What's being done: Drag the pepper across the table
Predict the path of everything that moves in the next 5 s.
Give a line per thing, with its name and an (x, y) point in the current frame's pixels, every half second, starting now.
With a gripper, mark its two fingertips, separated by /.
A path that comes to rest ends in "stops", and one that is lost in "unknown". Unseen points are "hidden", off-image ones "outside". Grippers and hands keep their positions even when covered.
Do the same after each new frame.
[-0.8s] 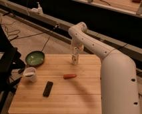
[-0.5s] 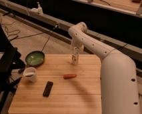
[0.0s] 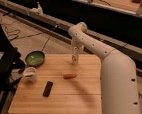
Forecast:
robot's right gripper: (83, 52)/(72, 50) (83, 52)/(72, 50) (83, 52)/(72, 50) (83, 52)/(72, 50) (85, 53)/(74, 51) (83, 58)/(72, 56) (78, 61)/(67, 59) (79, 66)/(67, 65) (75, 70)/(64, 72) (75, 71)/(64, 73) (76, 71)/(66, 75)

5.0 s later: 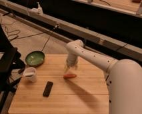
red pepper: (70, 76) (70, 76) (70, 76) (70, 76) (70, 76) (70, 78) (71, 78) (74, 81) (80, 82) (87, 83) (91, 88)
robot's right gripper: (76, 71)/(66, 75) (75, 73)/(65, 77) (72, 74)/(63, 79) (73, 74)/(64, 79) (73, 76)/(64, 80) (71, 78)/(68, 80) (71, 78)/(70, 78) (74, 80)/(73, 80) (81, 81)/(81, 81) (88, 83)/(87, 83) (93, 87)/(92, 86)

